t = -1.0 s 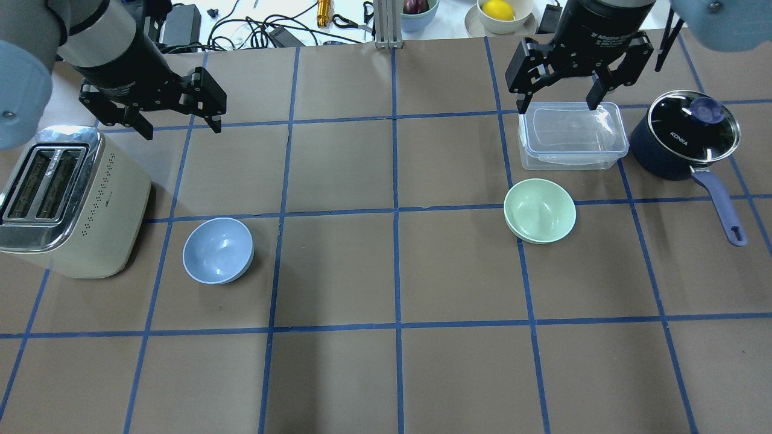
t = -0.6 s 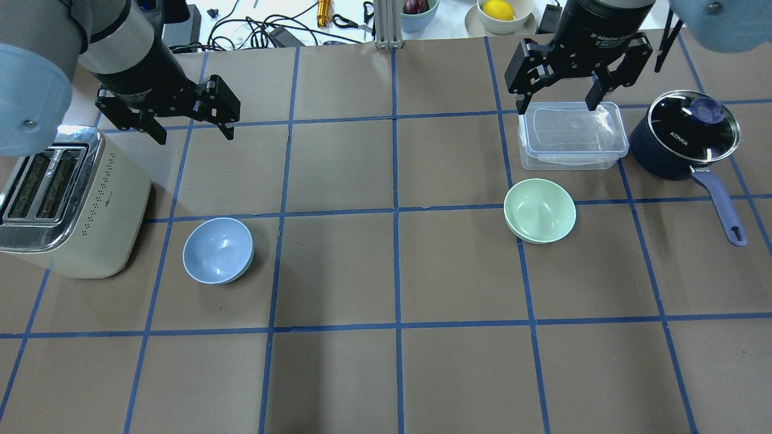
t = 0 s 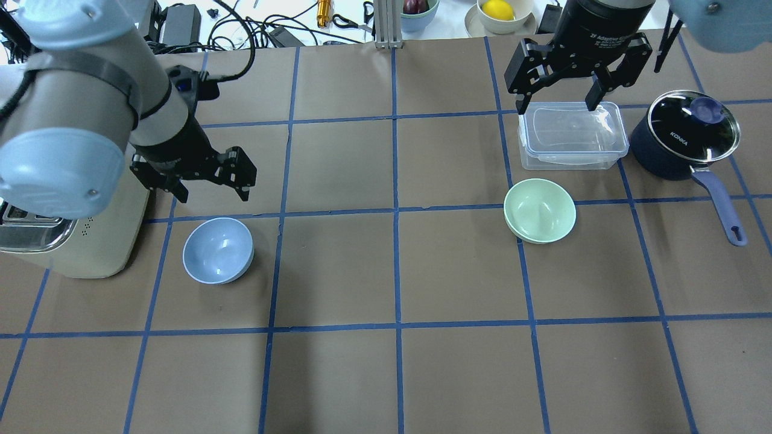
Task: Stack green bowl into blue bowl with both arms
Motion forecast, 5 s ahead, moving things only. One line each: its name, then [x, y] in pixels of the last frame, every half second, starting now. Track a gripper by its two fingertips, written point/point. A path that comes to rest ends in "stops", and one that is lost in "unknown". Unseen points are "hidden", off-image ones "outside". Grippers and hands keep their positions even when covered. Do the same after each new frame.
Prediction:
blue bowl: [218, 251] [218, 251] [218, 251] [209, 252] [266, 237] [336, 224] [378, 216] [386, 219] [390, 219] stops
green bowl: [539, 211] [539, 211] [539, 211] [539, 211] [539, 211] [539, 211] [539, 211] [538, 210] [531, 206] [498, 179] [436, 166]
robot's left gripper: [189, 200]/[245, 198] [204, 259]/[251, 258] [213, 256]/[256, 254] [237, 253]/[248, 253] [282, 230]/[284, 230] [372, 218]/[374, 217] [412, 211]/[415, 210] [411, 204]/[417, 203] [329, 165]/[372, 163] [219, 157]/[272, 160] [186, 147]/[244, 151]
robot's right gripper: [522, 109]/[586, 106] [522, 111]/[585, 108] [523, 114]/[585, 112] [529, 114]/[591, 112] [554, 144]/[610, 147] [546, 192]/[594, 196] [541, 216]/[583, 219] [547, 217]/[575, 220] [560, 217]/[562, 218] [543, 182]/[545, 182] [469, 172]/[471, 173]

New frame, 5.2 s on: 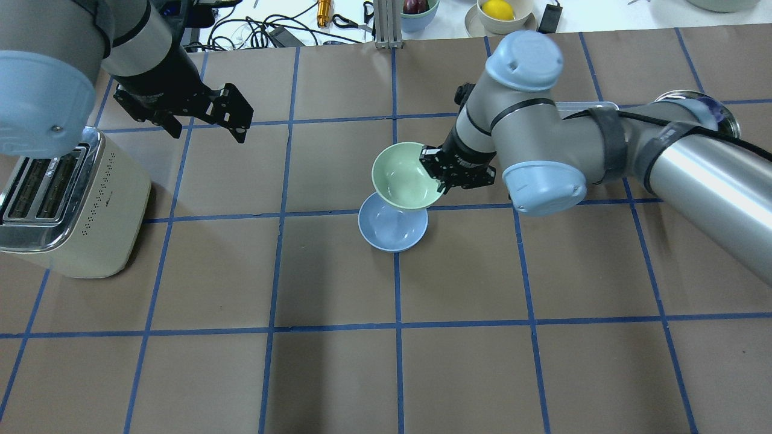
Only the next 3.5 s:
green bowl: [408, 176] [393, 201] [392, 215] stops
robot's left gripper: [182, 134]/[241, 138] [183, 131]/[242, 135] [183, 131]/[242, 135] [184, 135]/[243, 138] [183, 136]/[242, 140] [176, 134]/[238, 136] [168, 123]/[233, 125] [146, 118]/[211, 120]
robot's right gripper: [441, 188]/[443, 189] [421, 211]/[423, 212] [420, 211]/[430, 213] [427, 171]/[472, 181] [472, 113]/[534, 118] [511, 95]/[582, 95] [518, 119]/[588, 117] [517, 116]/[586, 114]

